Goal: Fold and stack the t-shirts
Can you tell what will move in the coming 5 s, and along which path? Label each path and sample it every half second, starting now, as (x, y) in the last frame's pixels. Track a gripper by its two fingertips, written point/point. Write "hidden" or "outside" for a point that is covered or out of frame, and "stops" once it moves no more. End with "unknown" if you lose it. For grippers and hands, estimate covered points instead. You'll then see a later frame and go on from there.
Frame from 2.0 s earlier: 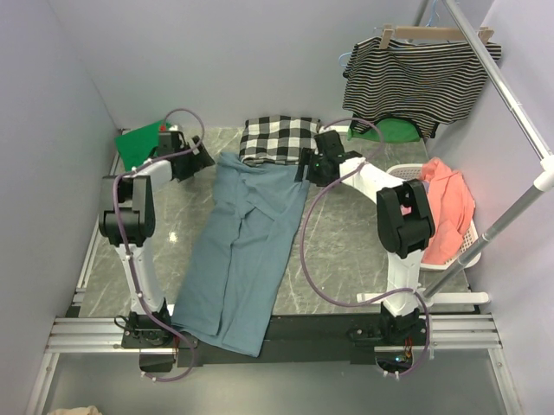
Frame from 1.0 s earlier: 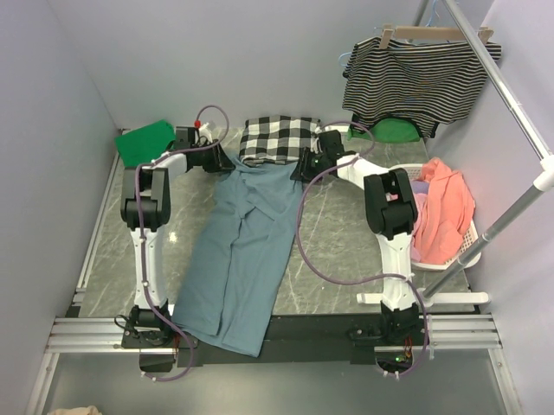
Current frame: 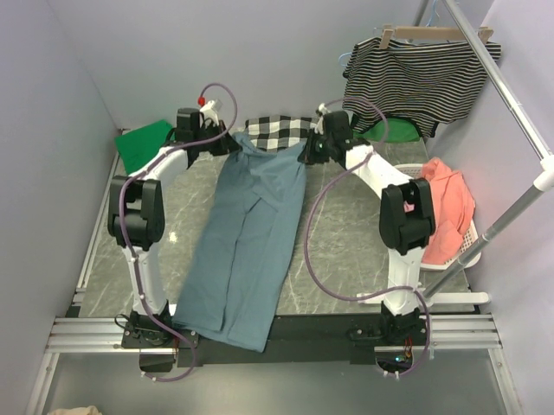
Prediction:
blue t-shirt: (243, 245) (250, 234) (257, 224) (263, 215) (264, 214) (264, 214) (266, 215) (267, 215) (269, 219) (272, 225) (272, 225)
robot's left gripper: (241, 148)/(241, 148) (238, 128)/(247, 126) (215, 138)/(234, 132) (218, 192)/(239, 185) (211, 254)/(234, 244) (215, 281)/(237, 270) (220, 290)/(244, 278) (219, 296)/(224, 293) (224, 303)/(224, 303) (216, 322)/(241, 314) (219, 320)/(235, 314)
robot's right gripper: (300, 158)/(300, 158) (301, 128)/(306, 129) (302, 134)/(318, 137) (286, 183)/(302, 184) (289, 257)/(306, 258) (284, 287)/(302, 287) (299, 288)/(319, 289) (295, 290)/(298, 290) (315, 292)/(315, 292) (315, 299)/(332, 301) (309, 302)/(318, 304)

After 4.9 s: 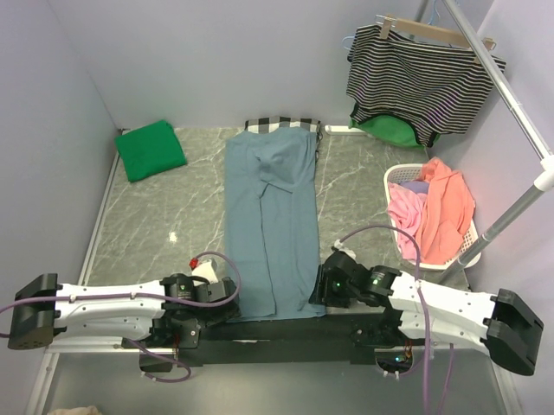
blue t-shirt: (272, 225) (272, 225) (273, 223) (271, 212) (270, 201) (271, 196) (271, 192) stops
robot's left gripper: (217, 321)/(239, 312) (234, 311)/(234, 311) (237, 301)/(237, 301) (238, 276)/(238, 276) (225, 242)/(225, 242) (225, 220)/(225, 220) (224, 202)/(225, 202) (208, 183)/(234, 174) (215, 211)/(241, 203) (224, 208)/(248, 200) (227, 202)/(251, 193)
robot's right gripper: (311, 302)/(324, 304) (314, 303)/(317, 303) (318, 298)/(319, 298) (319, 267)/(320, 267) (306, 262)/(307, 262) (303, 235)/(303, 235) (299, 209)/(301, 209) (304, 183)/(316, 185) (291, 219)/(301, 219) (292, 219)/(303, 220) (290, 201)/(300, 201)

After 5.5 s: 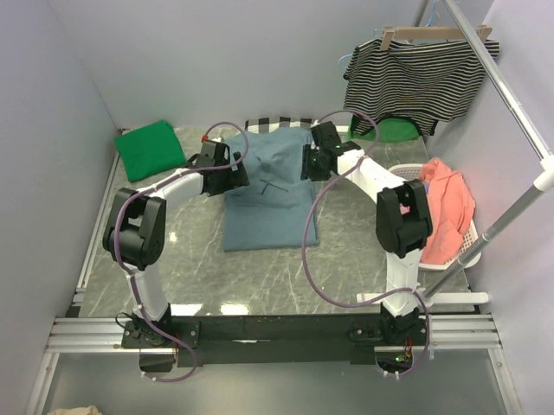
blue t-shirt: (271, 190) (271, 190) (271, 190) (271, 190) (271, 190) (272, 202) (274, 227) (276, 231) stops
black-and-white checked shirt: (279, 142) (279, 142) (279, 142) (279, 142) (279, 142) (280, 150) (284, 168) stops
robot's left gripper: (224, 191)/(248, 182) (219, 195)/(243, 187) (212, 234)/(235, 225) (218, 243)/(240, 234) (228, 239)/(244, 233) (238, 246)/(238, 246) (239, 279)/(239, 279) (220, 284)/(245, 278) (212, 196)/(237, 187) (237, 154)/(258, 148) (245, 160)/(262, 154)
robot's right gripper: (301, 178)/(312, 178) (305, 209)/(316, 209) (310, 229)/(322, 230) (307, 239)/(319, 240) (302, 238)/(312, 240) (306, 243)/(306, 243) (308, 284)/(308, 284) (314, 275)/(331, 276) (330, 174)/(351, 180) (319, 149)/(336, 156) (312, 155)/(328, 162)

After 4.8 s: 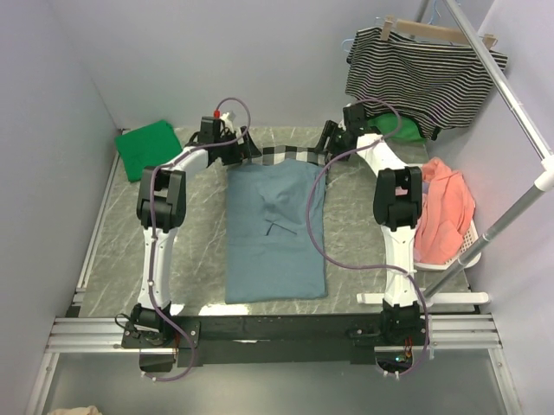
blue t-shirt: (276, 231) (276, 231) (274, 222) stops
black-and-white checked shirt: (284, 170) (283, 170) (280, 153) (275, 129) (272, 128) (273, 136) stops
robot's left gripper: (243, 160)/(261, 154) (256, 160)/(266, 156) (263, 152)/(264, 152) (256, 106)/(258, 106) (229, 99)/(247, 97) (212, 109)/(233, 104) (238, 104)/(252, 105) (257, 135)/(263, 134) (249, 127)/(261, 125) (233, 115)/(250, 113) (221, 158)/(245, 152)
robot's right gripper: (314, 150)/(330, 157) (311, 157)/(321, 162) (309, 149)/(309, 149) (307, 116)/(308, 116) (300, 94)/(315, 97) (277, 121)/(293, 120) (276, 129)/(291, 129) (285, 147)/(300, 147) (291, 161)/(306, 160) (298, 168)/(315, 167) (314, 212)/(332, 214)

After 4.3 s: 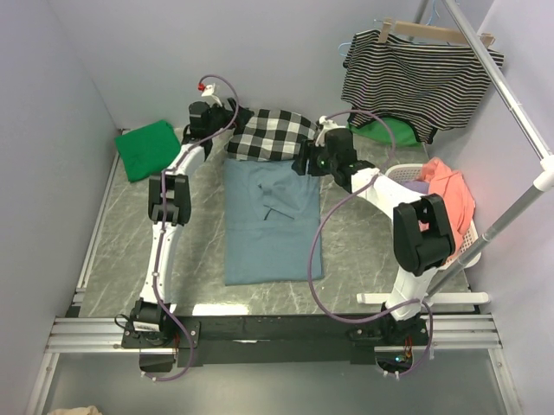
blue t-shirt: (273, 220) (273, 220) (273, 220) (273, 220) (273, 220) (273, 222) (274, 222) (275, 221) (276, 219) (275, 212) (273, 201)
robot's left gripper: (238, 112)/(254, 111) (213, 118)/(237, 112) (222, 246)/(247, 238) (215, 283)/(238, 271) (227, 278)/(245, 267) (238, 275)/(238, 275) (236, 301)/(236, 301) (245, 283)/(245, 283) (228, 233)/(228, 233) (227, 195)/(227, 195) (217, 177)/(238, 167)
robot's right gripper: (292, 166)/(308, 165) (311, 184)/(329, 184) (313, 248)/(330, 250) (316, 265)/(333, 270) (310, 272)/(323, 275) (312, 272)/(312, 272) (316, 295)/(316, 295) (316, 277)/(316, 277) (322, 228)/(322, 228) (310, 190)/(310, 190) (311, 171)/(319, 172)

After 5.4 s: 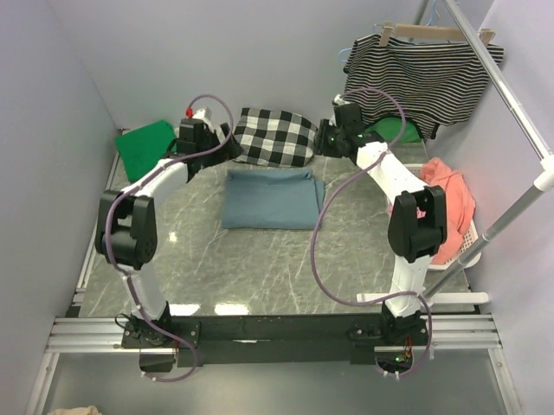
blue t-shirt: (273, 200) (273, 199) (274, 197) (278, 199) (282, 200) (285, 201) (286, 205) (289, 203) (247, 169) (190, 153) (162, 144)
robot's left gripper: (221, 159)/(243, 151) (246, 176)/(262, 169) (232, 166)/(251, 159) (223, 157)/(244, 152) (231, 195)/(250, 189) (242, 199)/(259, 194) (248, 222)/(267, 216) (263, 207)/(269, 204) (237, 163)/(237, 162) (159, 130)/(159, 130) (131, 130)/(131, 130)
robot's right gripper: (312, 151)/(322, 152) (289, 176)/(297, 177) (305, 191)/(314, 192) (326, 203)/(338, 205) (332, 203)/(347, 208) (318, 202)/(331, 208) (307, 191)/(318, 195) (308, 193)/(319, 197) (312, 206)/(324, 210) (309, 209)/(321, 212) (305, 207)/(316, 210)

